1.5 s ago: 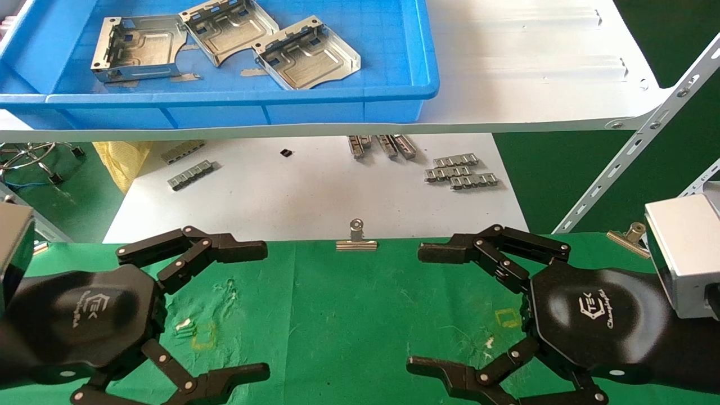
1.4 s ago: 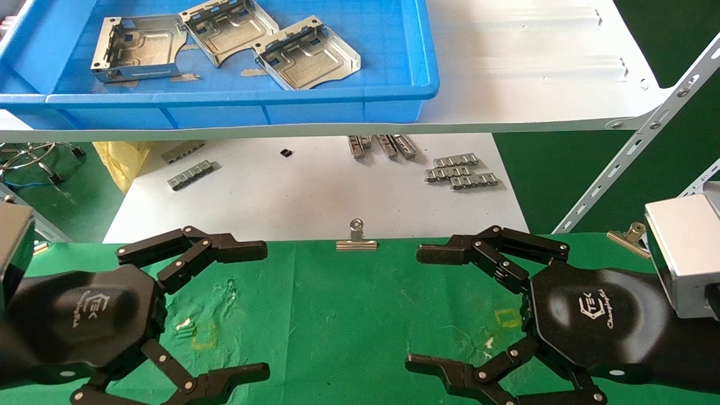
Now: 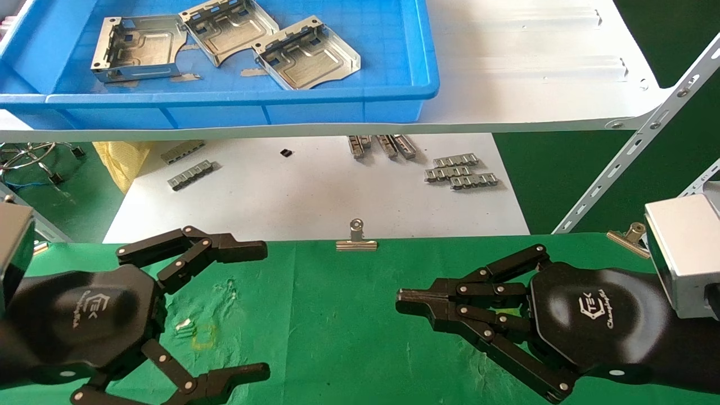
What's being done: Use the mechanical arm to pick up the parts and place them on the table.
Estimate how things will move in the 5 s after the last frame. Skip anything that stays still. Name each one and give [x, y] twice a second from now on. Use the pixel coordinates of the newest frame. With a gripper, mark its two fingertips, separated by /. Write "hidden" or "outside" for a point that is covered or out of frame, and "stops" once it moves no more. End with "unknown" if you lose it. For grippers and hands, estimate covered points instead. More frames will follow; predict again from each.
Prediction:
silver metal bracket: [229, 27] [229, 27] [229, 27] [229, 27] [229, 27] [231, 25] [240, 19] hidden [295, 90] [258, 223] [210, 299]
robot's left gripper: [255, 364]/[254, 263] [278, 216]/[262, 136] [284, 41]/outside [237, 8]/outside [228, 21]/outside [219, 15]/outside outside outside [282, 29]/[279, 18] [248, 216]/[249, 207] [208, 285]/[209, 279]
robot's right gripper: [397, 308]/[398, 301] [397, 307]/[398, 301] [397, 307]/[398, 301] [397, 307]/[398, 301] [397, 314]/[399, 295] [401, 338]/[406, 276] [411, 364]/[417, 258] [417, 373]/[422, 253] stops

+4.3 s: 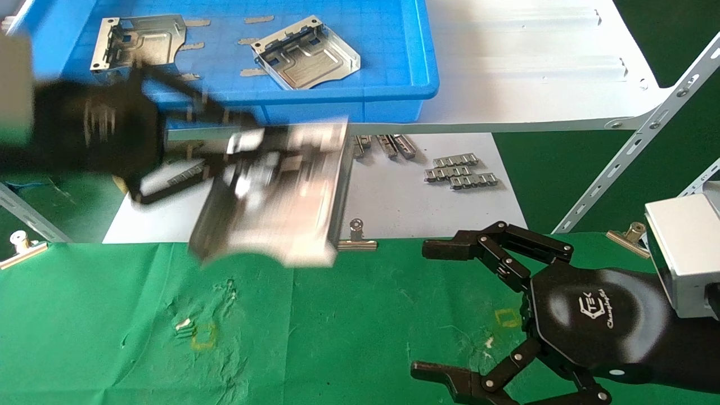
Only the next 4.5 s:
silver metal bracket: [277, 192] [229, 269] [197, 326] [200, 331] stops
robot's left gripper: [266, 137]/[266, 127] [218, 274]/[220, 267] [198, 293]/[200, 287] [198, 306]/[199, 298] [200, 320]/[202, 297] [197, 338]/[197, 290] [217, 335]/[215, 275] [238, 331]/[233, 263] [250, 335]/[245, 257] [255, 361]/[253, 264]

